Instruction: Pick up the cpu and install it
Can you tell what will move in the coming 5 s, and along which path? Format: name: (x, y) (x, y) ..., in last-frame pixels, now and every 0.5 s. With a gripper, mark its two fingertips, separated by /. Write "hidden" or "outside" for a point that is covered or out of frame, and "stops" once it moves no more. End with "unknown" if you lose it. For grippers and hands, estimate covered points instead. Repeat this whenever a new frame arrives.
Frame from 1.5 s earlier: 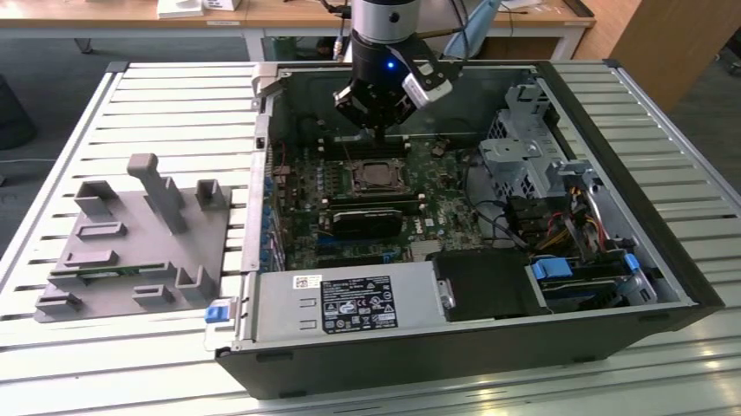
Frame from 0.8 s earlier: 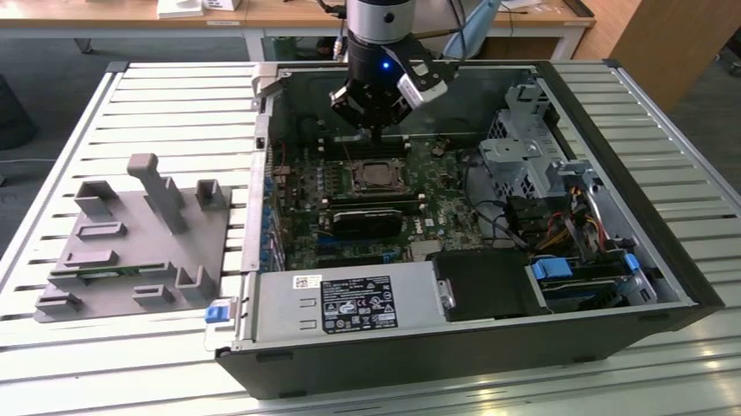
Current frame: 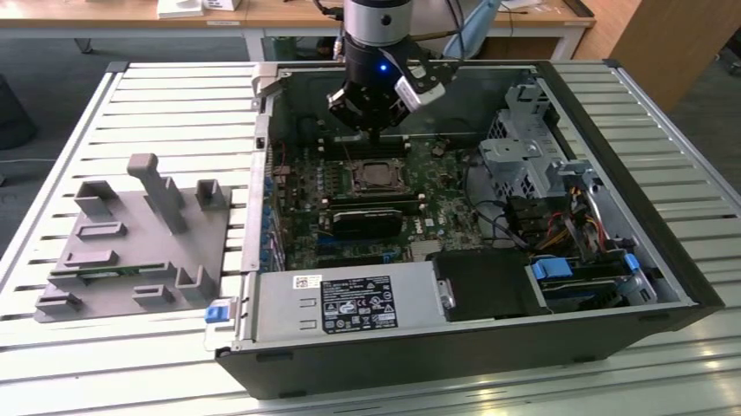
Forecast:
gripper: (373, 161)/(372, 161) (370, 161)/(370, 161) (366, 162)/(366, 162) (360, 162)/(360, 162) (358, 164)/(358, 164) (351, 165)/(351, 165) (347, 166)/(347, 166) (344, 165)/(344, 165) (341, 165)/(340, 165) stops

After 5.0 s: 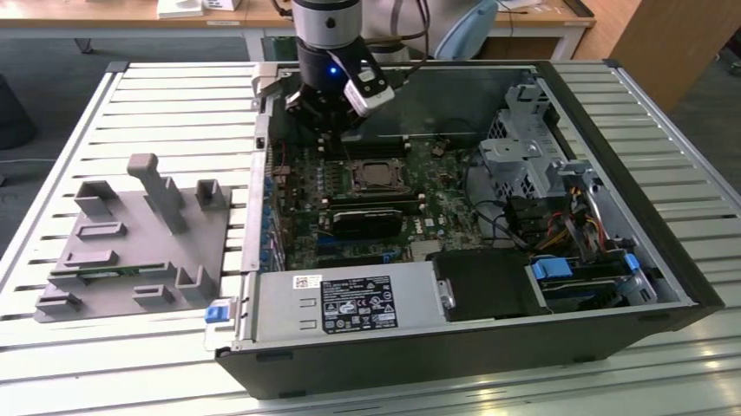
metal CPU socket lever: (346, 150) (346, 150) (346, 150) (347, 150) (349, 149) (351, 149) (367, 151) stops
gripper: (336, 164)/(336, 164) (334, 162)/(333, 162) (333, 159)/(332, 159) (332, 155)/(332, 155) (336, 155)/(335, 155) (345, 154)/(345, 154) (356, 153)/(356, 153) (358, 153)/(358, 153) stops

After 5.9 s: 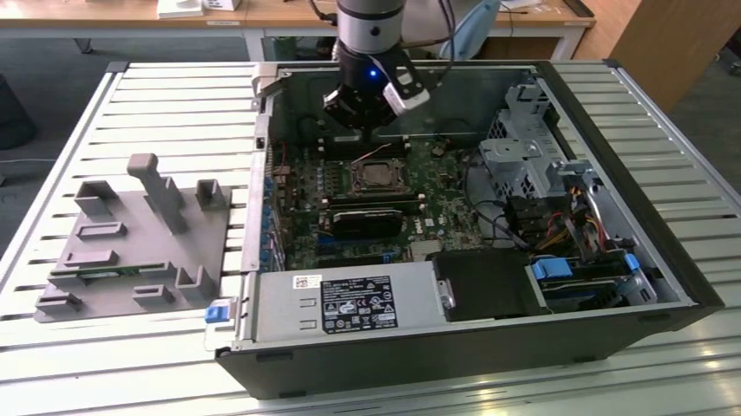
gripper: (365, 157)/(365, 157) (367, 157)/(367, 157) (371, 158)/(370, 158) (373, 159)/(372, 159) (373, 160)/(373, 160) (374, 161)/(374, 161) (376, 161)/(375, 161) stops

